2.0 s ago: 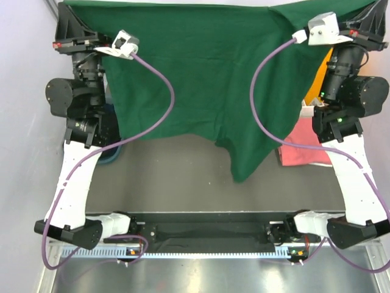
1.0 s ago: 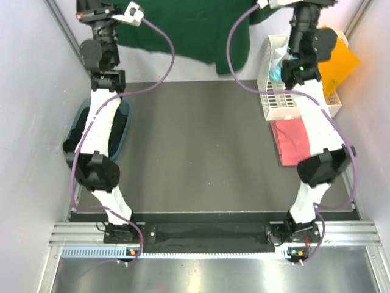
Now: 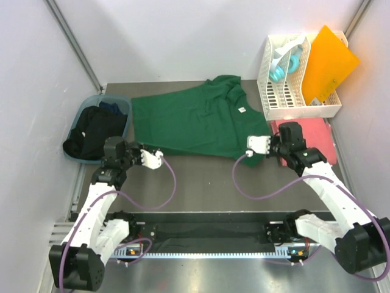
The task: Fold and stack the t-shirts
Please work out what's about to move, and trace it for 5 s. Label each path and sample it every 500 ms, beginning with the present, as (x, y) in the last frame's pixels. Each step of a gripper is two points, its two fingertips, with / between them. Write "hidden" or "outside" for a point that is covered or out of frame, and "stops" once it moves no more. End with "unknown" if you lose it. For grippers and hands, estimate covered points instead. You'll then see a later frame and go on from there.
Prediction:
green t-shirt: (202, 121) (205, 132) (206, 139) (202, 138) (204, 136) (201, 133) (200, 131) stops
robot's left gripper: (134, 142)/(134, 142) (128, 170)/(128, 170) (124, 181)/(124, 181) (121, 183)/(121, 183) (126, 165)/(126, 165) (126, 158)/(126, 158) (127, 155)/(127, 155) (126, 154)/(126, 154) (126, 153)/(126, 153) (126, 152)/(126, 153) (122, 143)/(123, 153)
robot's right gripper: (279, 140)/(279, 140) (284, 168)/(284, 168) (285, 180)/(285, 180) (277, 163)/(277, 163) (272, 150)/(272, 150) (270, 137)/(270, 137) (267, 128)/(267, 128) (263, 122)/(263, 122) (262, 119)/(262, 119) (259, 119)/(258, 111) (254, 116)/(256, 104)

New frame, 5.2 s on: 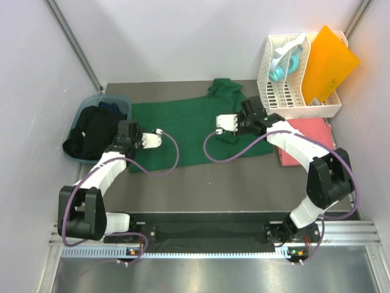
robot's left gripper: (123, 134)/(126, 143) (139, 140)/(140, 148) (141, 145)/(141, 152) (140, 146)/(141, 153) stops
robot's right gripper: (247, 125)/(247, 119) (237, 149)/(237, 145) (234, 144)/(233, 141) (231, 142)/(231, 138) (232, 143)/(231, 137) (231, 143)/(231, 139) (231, 139)/(231, 139) (228, 128)/(228, 121) (232, 143)/(232, 135) (232, 144)/(232, 136) (232, 140)/(232, 140)

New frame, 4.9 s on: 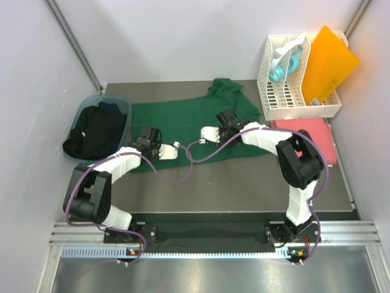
robot's right gripper: (231, 141)/(231, 140) (229, 128)/(229, 128) (231, 141)/(230, 132) (231, 144)/(231, 137) (231, 139)/(231, 139) (230, 136)/(230, 136) (232, 145)/(232, 138) (231, 143)/(232, 137) (232, 139)/(232, 139) (231, 142)/(232, 135) (232, 141)/(232, 140)

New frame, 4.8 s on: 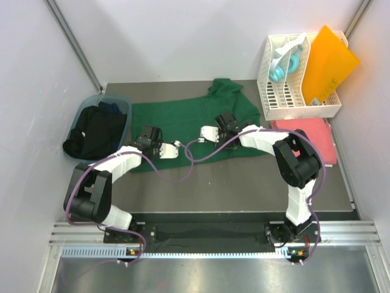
robot's left gripper: (144, 146)/(144, 153) (143, 145)/(144, 152) (144, 144)/(144, 150) (144, 144)/(144, 151) (144, 143)/(145, 150) (144, 142)/(144, 149) (146, 154)/(146, 154) (146, 158)/(146, 158) (142, 154)/(142, 154) (141, 154)/(141, 156) (140, 137)/(140, 139)
robot's right gripper: (231, 143)/(232, 136) (232, 138)/(232, 138) (224, 120)/(224, 120) (220, 119)/(220, 119) (220, 124)/(220, 110) (249, 114)/(249, 113) (257, 149)/(257, 149) (256, 151)/(256, 151) (266, 149)/(266, 149) (267, 155)/(268, 147) (250, 132)/(253, 123)

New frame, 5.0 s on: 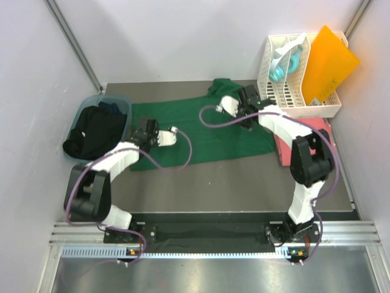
green t-shirt: (200, 128) (200, 128) (199, 128) (199, 132) (199, 140) (199, 147) (199, 152) stops
robot's left gripper: (140, 136)/(141, 138) (147, 127)/(148, 130) (150, 166)/(149, 172) (153, 164)/(151, 170) (150, 166)/(150, 166) (141, 180)/(141, 180) (138, 176)/(133, 192) (145, 124)/(148, 135) (137, 107)/(139, 116) (134, 121)/(138, 128) (134, 119)/(138, 126)
robot's right gripper: (248, 128)/(251, 119) (248, 128)/(251, 119) (260, 153)/(260, 141) (256, 156)/(255, 143) (255, 148)/(255, 148) (258, 168)/(258, 168) (259, 182)/(253, 164) (237, 116)/(245, 100) (234, 110)/(244, 99) (229, 111)/(239, 102) (227, 111)/(237, 102)

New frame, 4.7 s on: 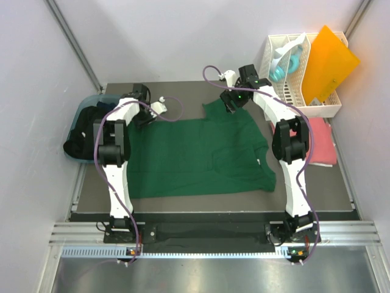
robot's left gripper: (135, 122)/(139, 129) (133, 118)/(137, 125) (135, 120)/(137, 126) (136, 123)/(138, 126) (138, 131)/(139, 133) (139, 132)/(139, 135) (139, 135)/(139, 135) (138, 131)/(138, 131) (137, 116)/(137, 116) (136, 108)/(138, 115) (137, 103)/(140, 118)
robot's right gripper: (227, 111)/(237, 102) (226, 111)/(236, 102) (224, 113)/(235, 104) (233, 114)/(245, 107) (234, 109)/(244, 104) (235, 110)/(243, 105) (238, 109)/(238, 109) (239, 109)/(239, 109) stops

